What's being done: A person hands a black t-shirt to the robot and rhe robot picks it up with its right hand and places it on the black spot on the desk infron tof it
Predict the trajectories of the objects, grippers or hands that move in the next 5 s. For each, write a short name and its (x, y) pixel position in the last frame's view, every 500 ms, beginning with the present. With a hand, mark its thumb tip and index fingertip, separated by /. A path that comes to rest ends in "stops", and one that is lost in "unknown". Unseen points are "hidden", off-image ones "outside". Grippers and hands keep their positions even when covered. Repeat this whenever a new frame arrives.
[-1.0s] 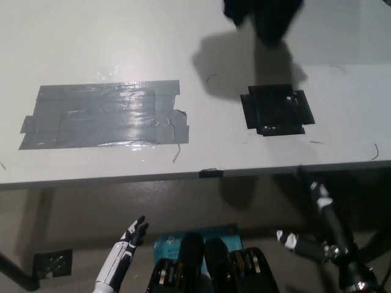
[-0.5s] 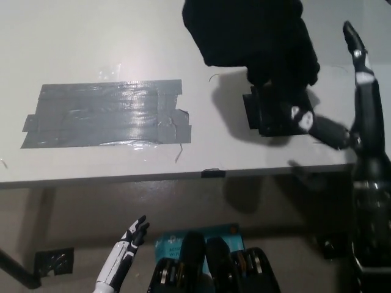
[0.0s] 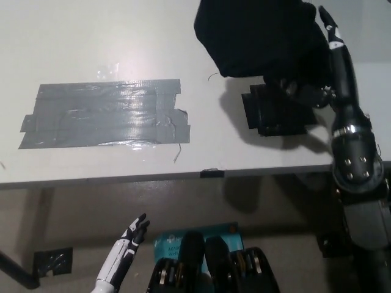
black t-shirt: (266, 39) (275, 57) (284, 59) (284, 78) (267, 109) (273, 121) (287, 148) (333, 195) (291, 148) (307, 81) (280, 44)
left robot hand: (142, 240)/(145, 214) (144, 236)/(147, 210) (144, 236)/(147, 211) (145, 236)/(147, 210) (148, 234)/(148, 207) (150, 236)/(148, 207) (152, 237)/(148, 206) (152, 226)/(148, 195) (152, 224)/(148, 192) (152, 225)/(149, 192) (153, 227)/(150, 193)
right robot hand: (281, 83)/(321, 7) (290, 64)/(304, 3) (300, 62)/(332, 1) (298, 75)/(325, 9) (278, 106)/(289, 49) (282, 122)/(287, 71) (303, 142)/(295, 91) (351, 165)/(329, 80) (319, 127)/(336, 42) (331, 57)/(360, 0) (293, 18)/(324, 0)

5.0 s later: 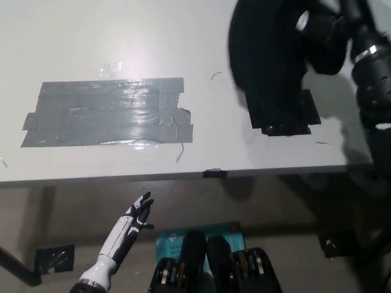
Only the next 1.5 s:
black t-shirt: (280, 44) (244, 114) stops
left robot hand: (153, 227)/(150, 193) (154, 225)/(150, 190) (155, 222)/(151, 185) (156, 219)/(151, 183)
right robot hand: (293, 18)/(324, 0) (265, 126)/(258, 78) (321, 118)/(313, 70) (377, 70)/(374, 1)

